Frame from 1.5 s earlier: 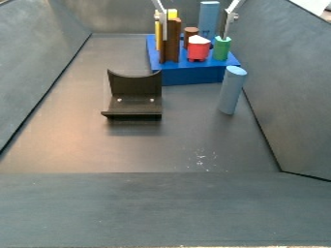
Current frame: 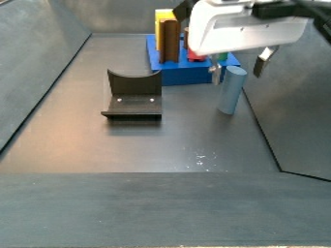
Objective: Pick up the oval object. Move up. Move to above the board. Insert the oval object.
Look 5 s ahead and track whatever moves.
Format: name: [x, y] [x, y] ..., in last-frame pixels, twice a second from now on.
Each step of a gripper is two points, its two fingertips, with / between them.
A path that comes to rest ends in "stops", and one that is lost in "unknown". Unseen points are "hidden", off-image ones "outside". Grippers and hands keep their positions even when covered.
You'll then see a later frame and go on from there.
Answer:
light blue oval peg: [232, 90] [234, 88] [234, 88] [234, 79] [235, 64] [233, 32] [234, 4] [220, 0] hidden hidden hidden
gripper: [218, 82]/[254, 76] [227, 87]/[242, 84] [226, 85]/[242, 82] [223, 83]/[239, 81] [228, 62]/[245, 60] [225, 26]/[243, 24] outside outside outside outside outside

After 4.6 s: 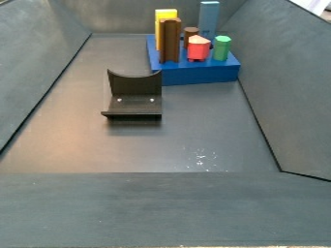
light blue oval peg: hidden hidden hidden [186, 0] [186, 5] [184, 14] [182, 18] [186, 21] [186, 23] [187, 28] [188, 32]
gripper: outside outside outside outside outside [179, 6]/[178, 10] [178, 10]/[177, 14] [184, 13]/[183, 17] [184, 14]/[182, 18] [182, 15]/[180, 19] [185, 26]/[185, 30]

